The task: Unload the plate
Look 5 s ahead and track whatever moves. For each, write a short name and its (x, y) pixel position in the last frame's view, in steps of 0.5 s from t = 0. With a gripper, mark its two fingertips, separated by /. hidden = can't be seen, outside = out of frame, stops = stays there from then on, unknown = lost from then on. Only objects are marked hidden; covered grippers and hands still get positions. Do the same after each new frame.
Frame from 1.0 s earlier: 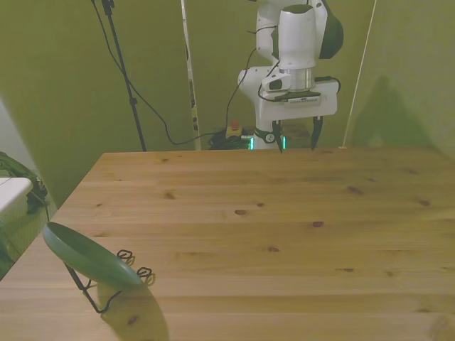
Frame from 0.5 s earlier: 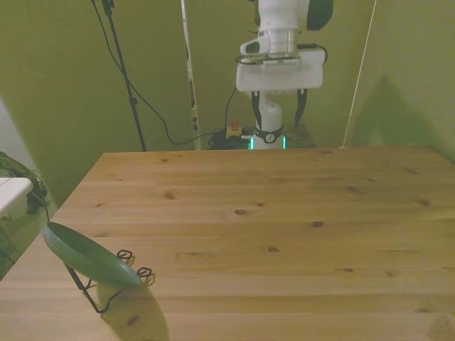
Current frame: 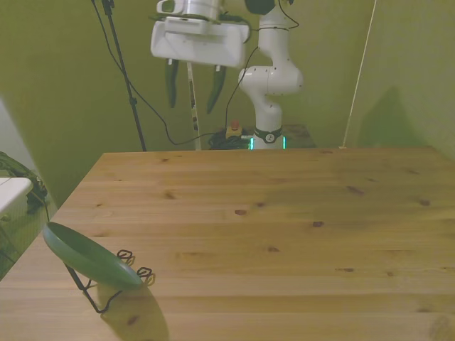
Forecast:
green plate: (92, 256) (92, 256) (92, 256) (92, 256) (92, 256) (92, 256) (92, 256) (92, 256) (90, 259) (84, 268) (105, 252)
black wire plate stand: (102, 280) (102, 280) (102, 280) (102, 280) (102, 280) (102, 280) (102, 280) (102, 280) (100, 283) (97, 289) (96, 291)
gripper: (177, 104)/(211, 109) (122, 123)/(153, 133) (66, 143)/(91, 158) (31, 174)/(60, 190) (37, 205)/(66, 222) (44, 220)/(75, 236) (44, 222)/(75, 238) (49, 226)/(69, 236) (55, 232)/(65, 236) (59, 233)/(59, 233) (61, 217)/(61, 217)

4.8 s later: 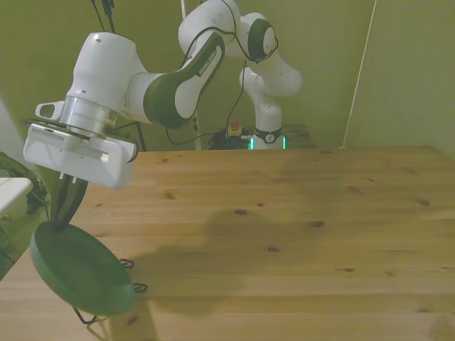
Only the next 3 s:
green plate: (82, 269) (138, 227) (243, 167) (229, 187) (214, 207) (208, 207) (205, 208)
gripper: (60, 227)/(60, 227) (102, 182)/(102, 182) (199, 145)/(199, 145) (184, 183)/(184, 183) (178, 196)/(178, 196) (174, 200)/(174, 200) (170, 199)/(171, 199)

